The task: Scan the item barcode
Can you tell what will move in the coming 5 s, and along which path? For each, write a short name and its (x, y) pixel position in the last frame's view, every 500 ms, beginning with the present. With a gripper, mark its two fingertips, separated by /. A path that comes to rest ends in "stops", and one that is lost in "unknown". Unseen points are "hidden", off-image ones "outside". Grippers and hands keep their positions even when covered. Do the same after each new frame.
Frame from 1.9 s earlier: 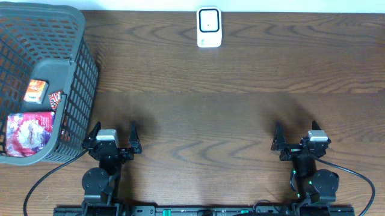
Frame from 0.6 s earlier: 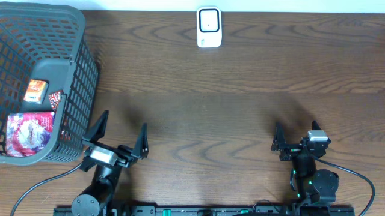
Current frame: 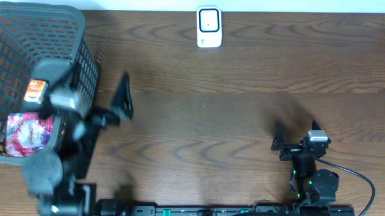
pink and purple packet: (29, 134) (29, 134) (29, 134) (29, 134) (29, 133) (31, 131) (33, 128) (28, 108) (16, 58) (142, 41) (182, 69)
robot's left gripper: (77, 56)/(123, 65) (31, 47)/(76, 44) outside/(20, 54) (1, 128)/(17, 97) (18, 137)/(31, 111) (26, 143)/(39, 118) (35, 131)/(36, 130) (18, 102)/(19, 101) (7, 55)/(7, 53) (145, 43)/(146, 43) (194, 76)/(197, 76)

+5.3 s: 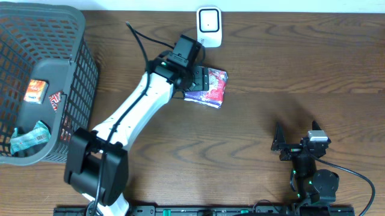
red-brown candy bar: (61, 114) hidden (61, 114) (61, 114) (61, 114) (62, 114) (52, 92) (55, 40) (124, 56) (172, 80) (183, 84)
robot's left gripper: (181, 79)/(205, 79) (77, 29)/(106, 16) outside/(16, 73) (19, 116)/(39, 95) (46, 125)/(65, 110) (69, 121)/(70, 120) (48, 87)/(49, 86) (54, 39)/(55, 38) (164, 54)/(165, 54) (171, 81)/(172, 81) (186, 87)/(187, 87)

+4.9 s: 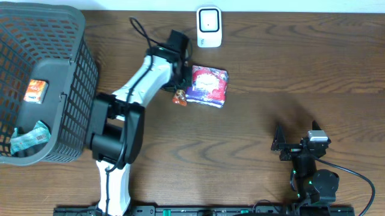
teal packet: (30, 138) (30, 138) (30, 138) (30, 138) (30, 138) (30, 138) (24, 118) (13, 86) (3, 53) (124, 34) (165, 64)
robot's left gripper: (183, 84)/(184, 84) (183, 86)/(191, 86) (143, 38)/(167, 34) (1, 63)/(27, 42) outside/(11, 78) (12, 135)/(25, 116) (31, 140)/(40, 124) (33, 127)/(34, 126) (2, 46)/(3, 44) (128, 46)/(129, 46) (160, 66)/(161, 67)

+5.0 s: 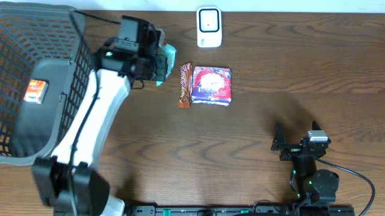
teal packet: (165, 64) (163, 76) (161, 89) (161, 89) (161, 89) (161, 89) (161, 89) (161, 89) (161, 89) hidden (161, 89)
small orange and white pack: (36, 91) (36, 91) (36, 91) (36, 91) (36, 91) hidden hidden (29, 39) (129, 39) hidden (177, 92)
robot's left gripper: (160, 66)/(161, 67) (156, 86)/(164, 88) (107, 23)/(139, 22) outside/(25, 38) (16, 82)/(41, 80) (30, 92)/(52, 93) (40, 95)/(41, 95) (19, 36)/(20, 35) (171, 59)/(173, 60) (193, 73)/(194, 73) (169, 76)/(183, 79)

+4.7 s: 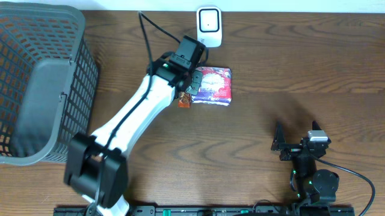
pink and purple packet: (211, 86) (211, 86) (211, 86) (211, 86) (211, 86) (211, 86) (211, 86) (221, 88) (256, 82) (271, 77) (260, 80)
robot's left gripper: (184, 78)/(186, 78) (150, 69)/(175, 70) (103, 72)/(135, 60) stops
robot's right gripper: (279, 123)/(312, 122) (279, 123)/(312, 122) (265, 126)/(292, 118) (273, 117)/(302, 101) (255, 92)/(280, 89) (238, 90)/(257, 94) (220, 72)/(240, 76) (225, 88)/(225, 88) (269, 71)/(269, 71) (291, 73)/(291, 73) (236, 84)/(256, 81)

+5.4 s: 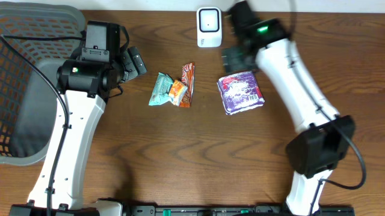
pink and purple packet: (241, 92) (241, 92) (241, 92) (242, 92) (234, 80) (222, 70) (236, 78) (250, 86) (245, 69) (237, 40) (218, 15)
robot's right gripper: (233, 65)/(262, 61) (248, 78)/(264, 78) (220, 92)/(241, 85) (233, 101)/(238, 100) (225, 75)/(227, 75) (220, 74)/(221, 75) (243, 86)/(250, 90) (257, 71)/(279, 71) (254, 90)/(256, 91) (243, 41)/(244, 41) (215, 22)/(217, 23)

